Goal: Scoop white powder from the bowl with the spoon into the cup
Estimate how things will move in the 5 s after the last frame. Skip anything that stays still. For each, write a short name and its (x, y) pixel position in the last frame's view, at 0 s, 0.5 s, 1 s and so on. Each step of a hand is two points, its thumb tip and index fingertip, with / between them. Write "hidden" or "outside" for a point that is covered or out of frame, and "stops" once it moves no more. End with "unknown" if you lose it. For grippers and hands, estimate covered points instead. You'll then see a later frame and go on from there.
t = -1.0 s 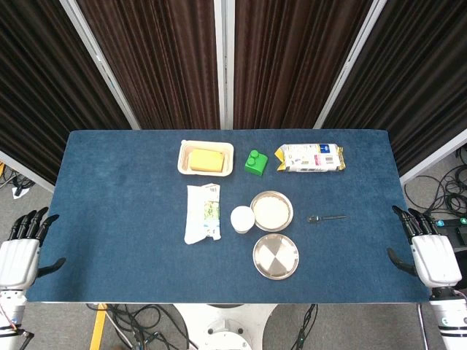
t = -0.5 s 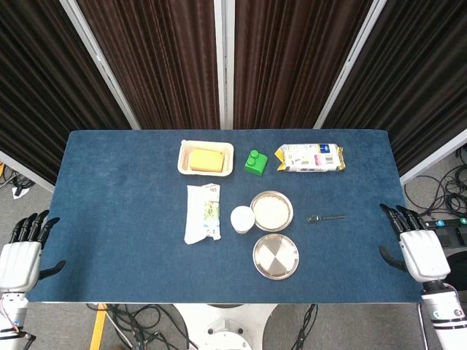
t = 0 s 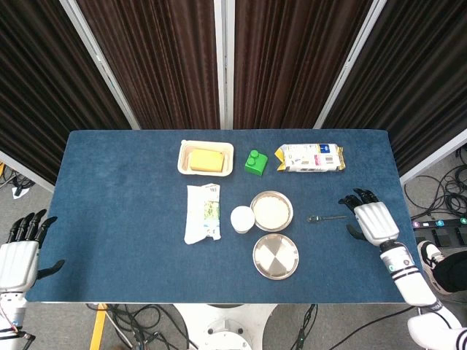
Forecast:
metal spoon: (326, 218) (326, 218) (326, 218) (326, 218) (327, 215) (323, 207) (298, 202) (283, 201) (281, 201) (287, 201) (279, 202)
right robot hand: (347, 225)/(339, 202) (337, 223)/(330, 207) (333, 221)/(327, 211) (331, 221)/(327, 212) (332, 218)/(327, 210) (328, 209)/(323, 200) (302, 201)/(294, 192) (285, 199)/(277, 190) (283, 200)/(275, 191) (292, 200)/(283, 191) (284, 201)/(275, 191)

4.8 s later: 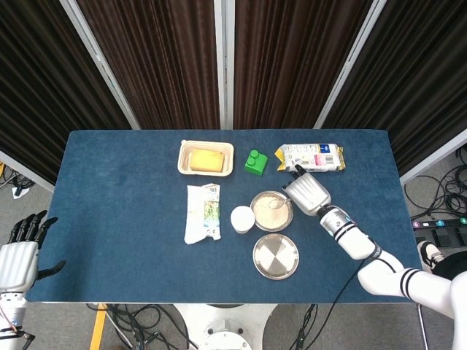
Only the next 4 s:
metal spoon: (288, 200) (266, 206) hidden hidden hidden hidden (269, 224) (277, 249) (281, 255)
right robot hand: (293, 199)/(285, 189) (270, 205)/(261, 194) (258, 196)/(245, 193) (253, 189)/(238, 194) (259, 188)/(243, 194) (264, 197)/(250, 198) (272, 222)/(264, 215) (282, 250)/(274, 238) (285, 256)/(272, 238)

